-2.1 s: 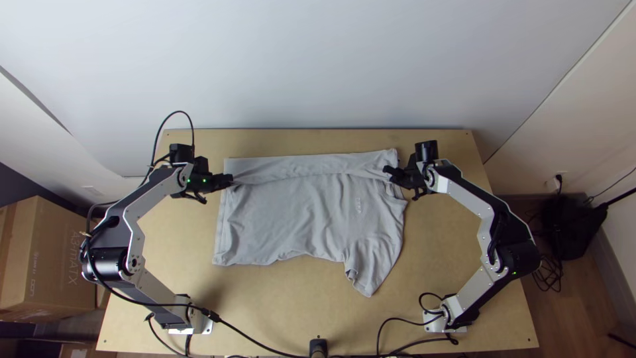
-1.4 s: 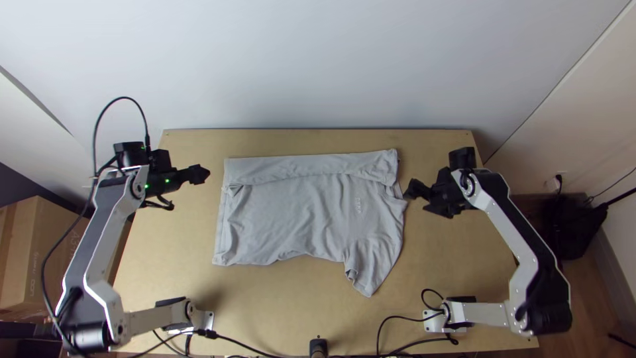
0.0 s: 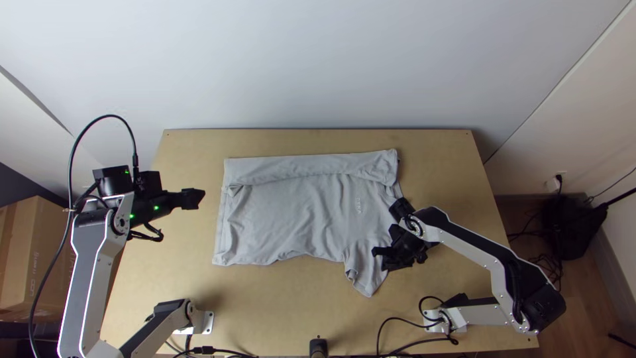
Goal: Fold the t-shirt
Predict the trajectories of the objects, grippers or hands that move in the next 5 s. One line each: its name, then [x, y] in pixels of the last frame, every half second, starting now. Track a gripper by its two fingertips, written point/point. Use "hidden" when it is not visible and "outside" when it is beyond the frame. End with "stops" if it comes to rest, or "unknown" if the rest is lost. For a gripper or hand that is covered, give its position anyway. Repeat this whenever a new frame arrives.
light grey t-shirt: [316, 214] [316, 214] [316, 214] [316, 213] [316, 210] [314, 201] [312, 191] [310, 185] stops
robot's left gripper: [182, 195]/[208, 194] [191, 243]/[212, 261] [205, 251]/[221, 271] [212, 251]/[228, 269] [196, 245]/[214, 260] [194, 229]/[214, 243] [203, 199]/[203, 199] [210, 173]/[210, 173] [219, 155]/[219, 155] [200, 149]/[222, 149] [192, 169]/[206, 162]
robot's right gripper: [370, 268]/[395, 270] [372, 269]/[397, 269] [373, 267]/[398, 268] [377, 261]/[401, 264] [393, 250]/[416, 257] [404, 230]/[429, 236] [397, 203]/[422, 207] [388, 173]/[411, 178] [380, 150]/[402, 155] [393, 137]/[413, 147] [427, 108]/[443, 126]

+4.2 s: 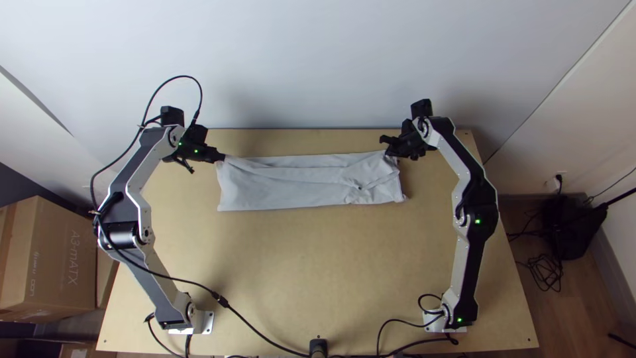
light grey t-shirt: [311, 181] [311, 181] [311, 181] [311, 181] [312, 181] [312, 181] [243, 184] [231, 183] [253, 181] [265, 182] [271, 183]
robot's left gripper: [211, 154]/[232, 159] [189, 148]/[208, 145] [201, 178]/[214, 171] [220, 179]/[236, 175] [238, 176]/[254, 174] [239, 180]/[256, 178] [157, 187]/[180, 185] [148, 153]/[177, 165] [215, 137]/[239, 157] [258, 151]/[278, 170] [298, 159]/[316, 179]
robot's right gripper: [377, 149]/[397, 155] [416, 122]/[436, 135] [424, 110]/[437, 131] [428, 109]/[439, 131] [428, 107]/[440, 130] [425, 109]/[437, 132] [424, 118]/[436, 140] [426, 129]/[439, 150] [436, 133]/[449, 153] [434, 167]/[448, 186] [407, 172]/[424, 185]

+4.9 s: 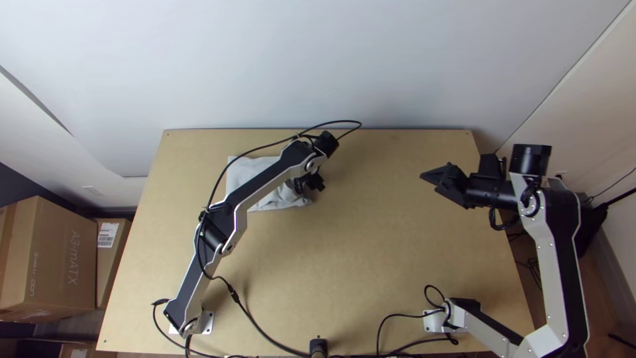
light grey t-shirt: [270, 183] [272, 183] [272, 183] [272, 183] [272, 183] [276, 182] [309, 175] [395, 154] [444, 157] stops
robot's left gripper: [292, 160]/[310, 180] [271, 139]/[296, 153] [228, 127]/[261, 135] [191, 128]/[226, 131] [165, 134]/[202, 135] [147, 139]/[187, 139] [137, 145]/[177, 144] [140, 146]/[178, 144] [142, 140]/[180, 139] [141, 133]/[179, 131] [99, 127]/[144, 122]
robot's right gripper: [418, 173]/[434, 188] [359, 178]/[377, 184] [326, 191]/[345, 194] [304, 172]/[324, 174] [299, 171]/[317, 175] [286, 179]/[303, 183] [324, 166]/[339, 174] [421, 144]/[432, 159] [469, 153]/[480, 169] [522, 153]/[541, 170] [614, 61]/outside

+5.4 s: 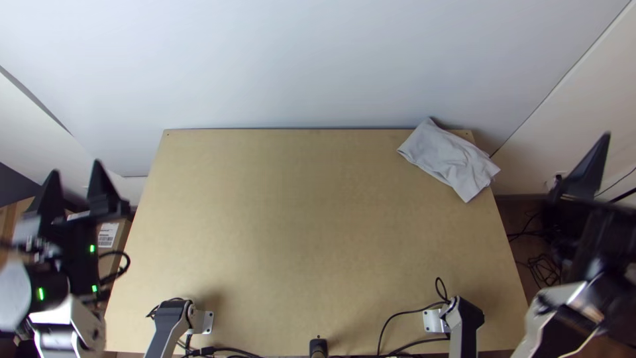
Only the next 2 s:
robot's left gripper: [58, 168]/[107, 159] [93, 209]/[136, 202] [148, 212]/[183, 208] [164, 217]/[195, 214] [164, 218]/[195, 214]
robot's right gripper: [611, 127]/outside [541, 213]/[600, 228] [496, 209]/[531, 221] [494, 222]/[522, 240] [494, 222]/[522, 240]

